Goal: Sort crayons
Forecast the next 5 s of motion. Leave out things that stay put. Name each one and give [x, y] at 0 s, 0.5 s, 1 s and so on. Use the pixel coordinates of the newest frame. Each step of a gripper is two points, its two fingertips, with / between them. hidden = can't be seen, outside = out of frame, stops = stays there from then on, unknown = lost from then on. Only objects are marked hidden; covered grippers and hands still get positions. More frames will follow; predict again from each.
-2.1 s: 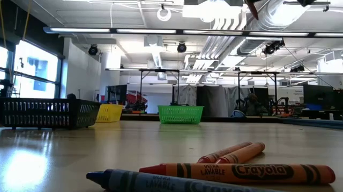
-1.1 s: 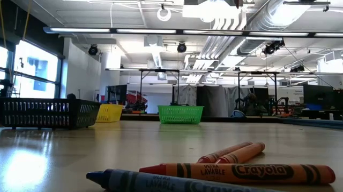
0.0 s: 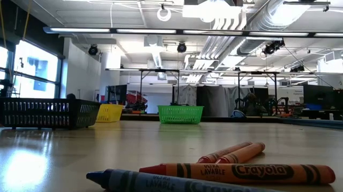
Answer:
red crayon: hidden hidden hidden hidden hidden hidden hidden hidden hidden [161, 16] [74, 50]
robot's left gripper: outside [198, 5]/outside outside outside outside outside outside outside outside [176, 2]/[176, 2] [90, 49]/[90, 49]
robot's right gripper: outside outside outside outside outside outside outside outside outside outside [263, 11]/[266, 19]

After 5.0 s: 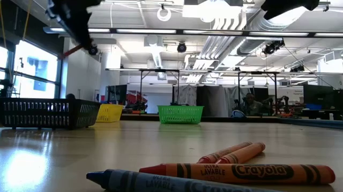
red crayon: [74, 50] [52, 76] hidden hidden hidden hidden hidden hidden hidden hidden hidden
robot's left gripper: [90, 49]/[90, 49] [69, 75]/[69, 75] [66, 76]/[67, 77] [64, 77]/[65, 78] [84, 62]/[86, 61] [126, 36]/[127, 32] [133, 30]/[134, 25] [142, 19]/[143, 12] [154, 55]/[154, 48] [192, 73]/[194, 65] [228, 98]/[236, 93]
robot's right gripper: [263, 11]/[266, 19] [285, 11]/[286, 23] [285, 11]/[286, 23] [285, 11]/[285, 23] [284, 11]/[283, 22] [283, 10]/[282, 21] [280, 4]/[280, 17] [280, 2]/[280, 15] outside/[275, 6] outside/[297, 15] outside

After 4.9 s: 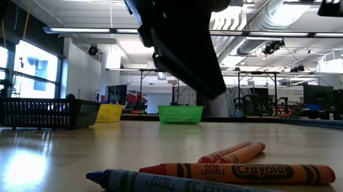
red crayon: [225, 153] [225, 153] [225, 153] [217, 153] [219, 154] [218, 153] [214, 151] [210, 149] [208, 148] [207, 147] [194, 117]
red crayon: [241, 155] [241, 155] [241, 155] [240, 155] [242, 155] [242, 156] [237, 156] [232, 156] [227, 155] stops
robot's left gripper: [217, 96]/[222, 92] [239, 113]/[254, 109] [239, 132]/[256, 129] [229, 159]/[245, 161] [237, 159]/[252, 159] [236, 156]/[251, 155] [248, 149]/[263, 147] [236, 150]/[249, 148] [202, 158]/[210, 160] [183, 165]/[185, 166] [182, 143]/[182, 143]

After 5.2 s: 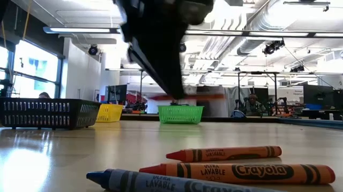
red crayon: [186, 97] [113, 68] [71, 81] [58, 99] hidden hidden hidden hidden hidden hidden hidden
red crayon: [225, 154] [224, 154] [224, 154] [224, 154] [224, 154] [224, 154] [224, 154] [224, 154] [224, 154] [228, 150] [231, 147]
red crayon: [238, 173] [238, 173] [238, 173] [238, 173] [238, 173] [238, 173] [238, 173] [238, 173] [238, 173] [247, 168] [255, 162]
robot's left gripper: [180, 101]/[180, 101] [102, 51]/[102, 51] [69, 87]/[69, 87] [60, 100]/[61, 100] [75, 91]/[78, 89] [168, 23]/[172, 11] [238, 42]/[248, 18] [170, 121]/[159, 108] [180, 128]/[174, 125] [148, 167]/[127, 175] outside

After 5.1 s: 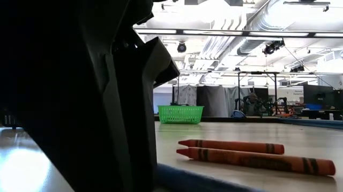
red crayon: [232, 146] [229, 141] [227, 137] [226, 133] [226, 131] [226, 129] [225, 128] [224, 127] [223, 126] stops
red crayon: [256, 161] [252, 152] [250, 146] [248, 141] [247, 138] [246, 135] [245, 133] [244, 132] [243, 130] stops
blue crayon: [192, 183] [193, 182] [193, 182] [203, 178] [195, 134] [182, 81] [138, 28] [108, 55] [106, 88] [105, 92] [106, 99]
robot's left gripper: outside [226, 108]/[214, 108] [192, 147]/[177, 156] [190, 191]/outside outside [186, 90]/[186, 90] [142, 21]/[142, 21] [108, 58]/[108, 58] [110, 87]/[110, 87] [106, 90]/[106, 90] [106, 99]/[107, 99]
robot's right gripper: outside outside outside outside outside outside outside [291, 51]/[288, 53] [254, 67]/[255, 67] [248, 70]/[250, 68] [241, 63]/[244, 60]

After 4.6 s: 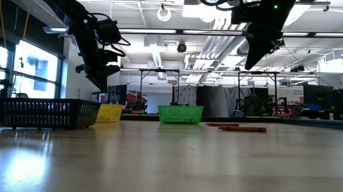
red crayon: [222, 125] [222, 124] [222, 124] [222, 124] [222, 124] [222, 124] [222, 124] [223, 124] [226, 122] [229, 116] [204, 51]
blue crayon: [105, 92] [107, 100] hidden hidden hidden hidden hidden hidden hidden hidden hidden
robot's left gripper: [105, 92]/[105, 92] [107, 98]/[108, 99] [111, 95]/[114, 96] [160, 53]/[163, 50] [166, 30]/[169, 27] [164, 29]/[167, 26] [163, 31]/[166, 28] [163, 31]/[166, 28] [162, 31]/[166, 28] [161, 35]/[164, 32] [155, 44]/[159, 43]
robot's right gripper: [248, 70]/[250, 68] [240, 61]/[243, 58] [241, 66]/[245, 63] [239, 84]/[243, 81] [238, 86]/[245, 84] [224, 103]/[228, 104] [226, 122]/[229, 123] [226, 131]/[229, 130] [227, 129]/[227, 129] [231, 116]/[231, 116] [205, 55]/[205, 55]

